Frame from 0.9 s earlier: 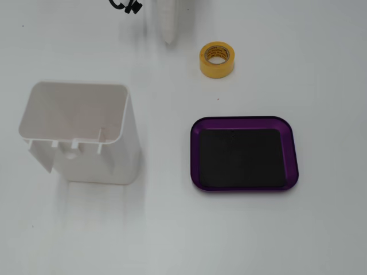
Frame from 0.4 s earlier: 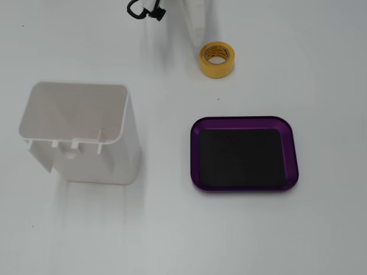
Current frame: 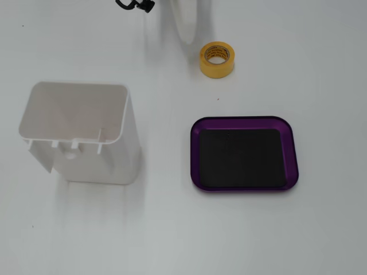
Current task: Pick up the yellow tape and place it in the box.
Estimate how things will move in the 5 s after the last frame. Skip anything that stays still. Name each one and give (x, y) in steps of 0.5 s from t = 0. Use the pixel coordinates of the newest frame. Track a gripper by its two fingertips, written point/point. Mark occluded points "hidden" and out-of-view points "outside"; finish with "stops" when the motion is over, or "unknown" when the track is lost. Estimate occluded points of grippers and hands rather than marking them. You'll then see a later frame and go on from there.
yellow tape roll: (217, 60) (217, 60) (217, 60) (217, 60) (219, 58) (235, 56) (258, 92) (256, 128) (259, 147) stops
white robot gripper: (189, 43)/(188, 41) (211, 31)/(206, 38) (216, 47)/(209, 41) (218, 56)/(211, 46) (219, 58)/(214, 48) (232, 57)/(227, 52) (254, 93)/(248, 85) (252, 120)/(246, 114) (253, 99)/(245, 107) (225, 78)/(221, 81) (198, 57)/(196, 56)

